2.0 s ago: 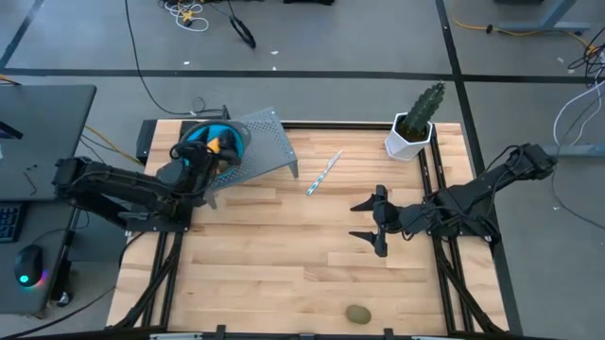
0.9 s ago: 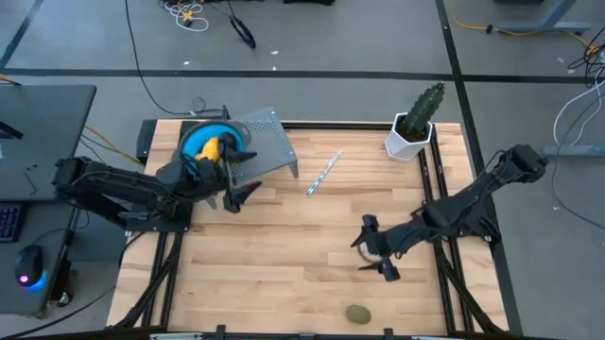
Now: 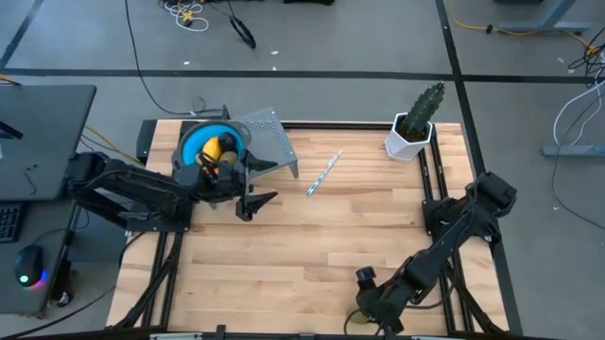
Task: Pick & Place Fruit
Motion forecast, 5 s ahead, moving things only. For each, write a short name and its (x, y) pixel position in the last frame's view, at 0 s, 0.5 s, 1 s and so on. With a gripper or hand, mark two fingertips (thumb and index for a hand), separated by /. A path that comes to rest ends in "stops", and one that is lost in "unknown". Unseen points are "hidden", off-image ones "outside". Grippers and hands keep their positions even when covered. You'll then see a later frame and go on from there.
brown kiwi: (358, 314) (358, 314) (358, 314) (352, 292) (346, 261) (340, 248) (337, 243) (337, 243) (337, 244) stops
robot's left gripper: (278, 165)/(278, 193) (279, 168)/(280, 196) (279, 176)/(280, 204) (277, 187)/(278, 219) (301, 227)/(304, 251) (343, 243)/(343, 257) (345, 239)/(345, 254) (345, 242)/(346, 255) stops
robot's right gripper: (367, 321)/(357, 299) (362, 326)/(354, 302) (359, 321)/(355, 299) (355, 311)/(353, 296) (344, 263)/(345, 245) (335, 253)/(335, 236) (335, 257)/(333, 240) (334, 254)/(333, 237) (334, 256)/(333, 239) stops

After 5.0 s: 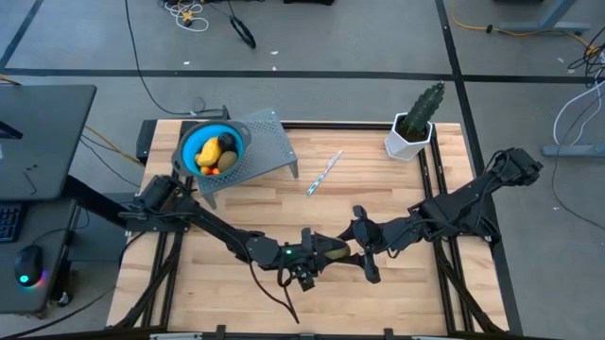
brown kiwi: (337, 248) (329, 239) (277, 173) (220, 145) (211, 148) (214, 159) (216, 167) stops
robot's left gripper: (345, 246)/(345, 255) (334, 229)/(340, 244) (279, 162)/(293, 178) (204, 128)/(224, 138) (208, 133)/(231, 145) (229, 143)/(248, 157) (254, 159)/(269, 177) (254, 157)/(270, 175) (250, 152)/(267, 172) (243, 146)/(262, 164) (240, 144)/(260, 162)
robot's right gripper: (334, 259)/(332, 242) (342, 256)/(338, 230) (366, 245)/(366, 222) (358, 250)/(358, 228) (358, 250)/(358, 228) (343, 214)/(352, 195) (332, 170)/(338, 154) (315, 145)/(320, 130) (298, 147)/(301, 133) (288, 148)/(291, 136) (291, 147)/(296, 136)

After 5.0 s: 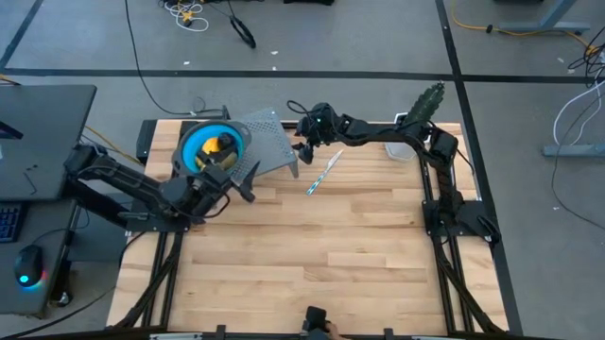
human hand: (329, 336)/(327, 325) (330, 338)/(329, 328) (337, 338)/(336, 328) (340, 338)/(338, 330) (330, 338)/(329, 332) (325, 338)/(322, 330) (329, 338)/(326, 330) (337, 338)/(335, 330) (347, 334)/(341, 324) (356, 327)/(345, 314) (349, 325)/(336, 309)
robot's left gripper: (240, 144)/(260, 162) (242, 144)/(261, 161) (244, 150)/(262, 168) (244, 151)/(263, 168) (249, 153)/(266, 172) stops
robot's right gripper: (291, 147)/(296, 136) (288, 147)/(292, 137) (300, 153)/(305, 144) (309, 160)/(312, 149) (303, 156)/(306, 145) (289, 156)/(294, 145) (294, 153)/(298, 143) (300, 157)/(303, 146) (325, 163)/(325, 151) (317, 150)/(317, 138) (302, 143)/(303, 132)

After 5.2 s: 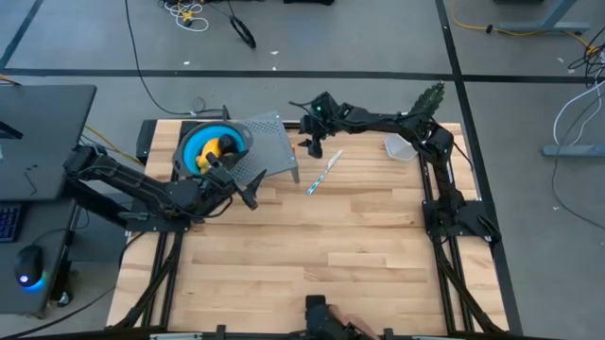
human hand: (345, 324)/(331, 308) (353, 332)/(340, 318) outside outside outside outside outside outside outside outside outside
robot's left gripper: (250, 151)/(267, 170) (250, 151)/(267, 170) (257, 154)/(272, 173) (265, 161)/(278, 182) (279, 184)/(288, 205) (272, 175)/(284, 194) (272, 173)/(283, 192) (272, 174)/(283, 193) (279, 172)/(290, 193) stops
robot's right gripper: (299, 145)/(300, 134) (306, 150)/(306, 139) (315, 159)/(315, 149) (314, 162)/(313, 150) (317, 161)/(314, 149) (313, 158)/(312, 146) (321, 170)/(322, 158) (312, 165)/(314, 153) (305, 163)/(307, 151) (311, 171)/(312, 159) (301, 175)/(304, 163)

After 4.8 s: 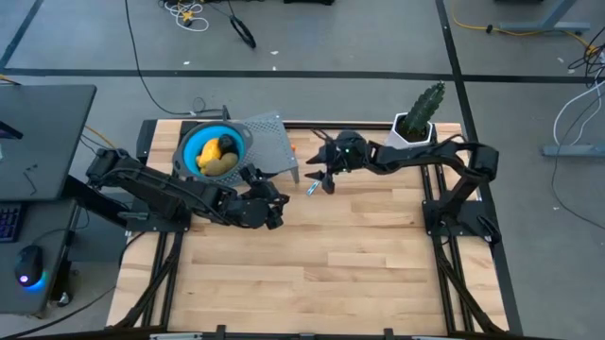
brown kiwi: (228, 162) (228, 162) (228, 162) (228, 162) (227, 164) (225, 170) (225, 173) stops
grey perforated rack: (242, 156) (242, 156) (242, 156) (242, 156) (242, 158) (242, 163) (243, 167) stops
dark avocado: (228, 144) (228, 144) (228, 144) (228, 144) (228, 146) (229, 152) (231, 156) stops
red-orange fruit: (290, 149) (290, 149) (290, 149) (290, 149) (291, 149) (295, 151) (301, 155) stops
robot's right gripper: (306, 175)/(307, 163) (299, 174)/(302, 161) (294, 172)/(298, 161) (294, 173)/(296, 164) (293, 185)/(294, 177) (291, 202)/(291, 193) (291, 215)/(289, 206) (299, 207)/(297, 194) (311, 167)/(313, 155) (306, 160)/(308, 149) (305, 160)/(306, 151)

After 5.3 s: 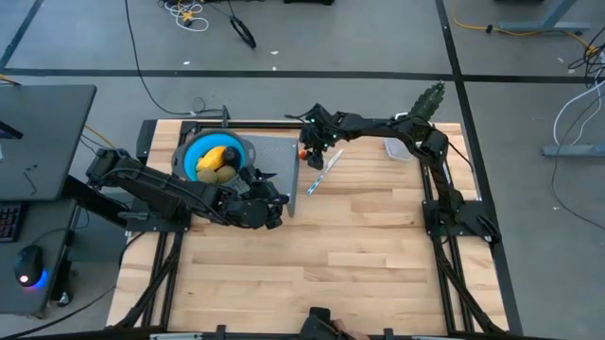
human hand: (342, 332)/(334, 321) (340, 333)/(332, 322) (339, 333)/(331, 321) (338, 333)/(331, 322) (341, 335)/(335, 324) (344, 335)/(338, 324) (347, 336)/(342, 324) (348, 337)/(343, 326) (353, 338)/(349, 330) (341, 338)/(335, 329) (335, 337)/(327, 329)
robot's right gripper: (304, 159)/(305, 150) (305, 163)/(306, 153) (301, 160)/(303, 151) (300, 159)/(302, 150) (305, 161)/(307, 153) (308, 160)/(309, 154) (314, 158)/(314, 154) (313, 153)/(313, 150) (323, 154)/(323, 150) (306, 158)/(306, 155) (302, 152)/(302, 149)

